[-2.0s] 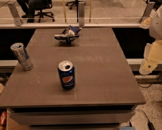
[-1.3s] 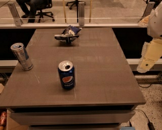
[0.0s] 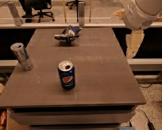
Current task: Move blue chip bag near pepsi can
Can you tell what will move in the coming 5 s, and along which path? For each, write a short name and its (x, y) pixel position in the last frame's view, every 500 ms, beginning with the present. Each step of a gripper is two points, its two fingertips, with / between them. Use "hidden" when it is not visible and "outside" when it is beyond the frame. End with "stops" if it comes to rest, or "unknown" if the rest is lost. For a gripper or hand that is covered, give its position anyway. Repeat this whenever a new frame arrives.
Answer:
robot gripper: (111, 17)/(128, 58) (103, 16)/(127, 53) (97, 16)/(125, 49) (94, 15)/(123, 47) (93, 15)/(122, 47) (87, 15)/(117, 44) (79, 15)/(111, 42) (72, 15)/(106, 39) (67, 16)/(101, 37) (63, 16)/(96, 37) (59, 17)/(91, 36)

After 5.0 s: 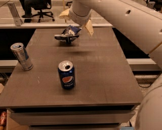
blue chip bag: (69, 35) (69, 35) (69, 35) (69, 35) (69, 35) (67, 35) (65, 35) (70, 34) (72, 33) (74, 31) (76, 31)
robot gripper: (59, 17)/(91, 36) (56, 19)/(88, 37) (53, 21)/(85, 37) (51, 23)/(83, 38) (51, 26)/(82, 39) (55, 30)/(78, 39) (60, 34)/(75, 38) (65, 35)/(71, 37) (67, 32)/(72, 34) (69, 30)/(74, 32) (71, 28)/(77, 31)

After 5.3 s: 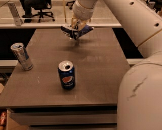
blue chip bag: (77, 31) (80, 36) (83, 41) (87, 46) (91, 51) (94, 55) (94, 59) (93, 63) (93, 66) (93, 67) (92, 70)
robot gripper: (73, 27)/(79, 30) (76, 32)/(83, 35) (80, 38)/(87, 41) (83, 42)/(90, 45) (87, 47)/(94, 50) (90, 51)/(98, 54) (89, 55)/(98, 59) (88, 59)/(97, 63) (88, 61)/(97, 65) (88, 63)/(97, 67) (87, 66)/(97, 70)

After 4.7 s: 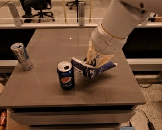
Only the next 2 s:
blue chip bag: (93, 68) (92, 71) (91, 73) (91, 75) (90, 79)
blue pepsi can: (66, 75) (65, 76) (63, 76) stops
robot gripper: (88, 64)/(97, 68) (87, 67)/(97, 71) (87, 69)/(96, 73) (84, 70)/(97, 75) (78, 69)/(101, 79)

